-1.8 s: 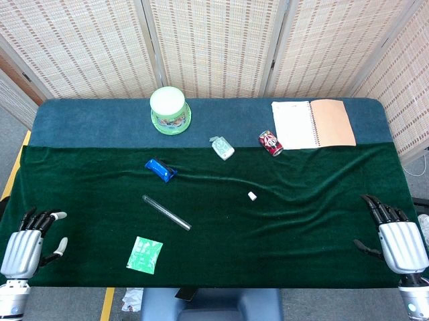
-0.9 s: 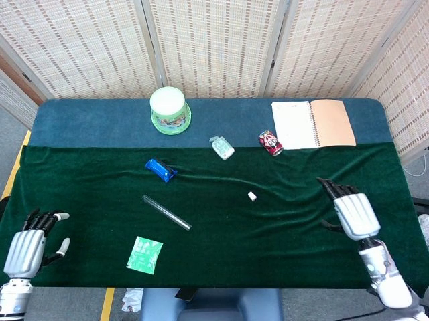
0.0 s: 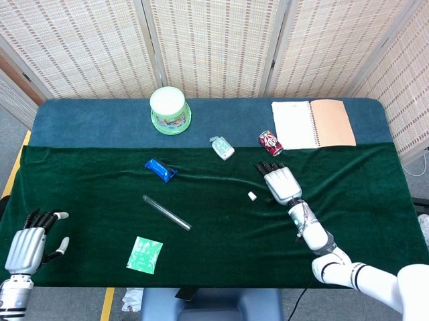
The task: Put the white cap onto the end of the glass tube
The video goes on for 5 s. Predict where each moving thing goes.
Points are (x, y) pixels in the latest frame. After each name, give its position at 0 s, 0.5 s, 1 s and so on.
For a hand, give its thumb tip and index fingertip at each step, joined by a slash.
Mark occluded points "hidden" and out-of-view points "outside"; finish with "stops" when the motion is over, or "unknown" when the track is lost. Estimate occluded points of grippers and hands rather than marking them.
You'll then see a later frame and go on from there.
small white cap: (252, 196) (252, 196) (248, 192) (246, 190) (246, 189) (246, 189) (246, 189) (246, 189) (246, 189) (255, 186) (283, 186)
left robot hand: (67, 238)/(68, 215) (68, 237)/(68, 215) (68, 239)/(68, 215) (68, 239)/(69, 216) (69, 239)/(69, 216) (70, 239)/(71, 216) (71, 240)/(72, 217) (71, 240)/(72, 217) (71, 240)/(71, 217) (81, 227)/(84, 207) (113, 211)/(122, 195)
right robot hand: (267, 201)/(255, 165) (256, 201)/(244, 167) (249, 194)/(237, 160) (247, 191)/(234, 157) (250, 193)/(234, 158) (257, 196)/(243, 167) (254, 194)/(245, 176) (249, 192)/(243, 181) (248, 192)/(242, 183) (257, 190)/(251, 181) (286, 191)/(280, 181)

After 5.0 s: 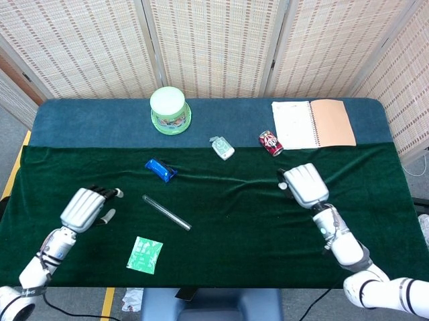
small white cap: (283, 186) (303, 194) (305, 196) (306, 197) (306, 197) (297, 198) (262, 206) (229, 216) (212, 211) (206, 210) (203, 212)
clear glass tube: (167, 213) (167, 213) (167, 213) (166, 213) (165, 215) (168, 214) (174, 213) (175, 215) (182, 217) stops
left robot hand: (113, 211)/(122, 195) (149, 216)/(161, 200) (157, 218)/(168, 203) (162, 219)/(174, 206) (164, 219)/(174, 207) (169, 218)/(176, 206) (177, 219)/(180, 208) (179, 219)/(182, 209) (186, 220)/(188, 210) (189, 222)/(191, 212) (190, 222)/(192, 212)
right robot hand: (286, 191)/(280, 181) (306, 199)/(302, 189) (307, 201)/(303, 191) (309, 202)/(305, 192) (309, 202)/(305, 191) (300, 203)/(295, 193) (265, 211)/(260, 200) (233, 220)/(227, 209) (216, 216)/(209, 205) (211, 215)/(203, 204) (208, 216)/(200, 205)

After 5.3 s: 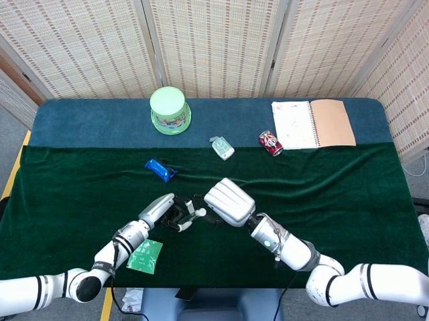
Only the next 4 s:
small white cap: (200, 213) (200, 213) (198, 212) (196, 212) (188, 211) (187, 213) (189, 211) (192, 205) (192, 205)
clear glass tube: (180, 220) (177, 214) (174, 211) (171, 211) (165, 206) (164, 205) (164, 201) (168, 196) (168, 196)
left robot hand: (191, 222)/(192, 212) (188, 217)/(189, 208) (185, 216)/(186, 208) (183, 216)/(184, 207) (170, 211)/(171, 203) (167, 211)/(169, 203) (163, 210)/(168, 196) (135, 206)/(140, 182) (100, 203)/(103, 177)
right robot hand: (206, 217)/(197, 206) (205, 217)/(197, 206) (206, 214)/(194, 199) (206, 209)/(189, 189) (227, 197)/(206, 173) (269, 192)/(252, 165) (283, 193)/(267, 166) (314, 196)/(302, 167) (343, 201)/(335, 169)

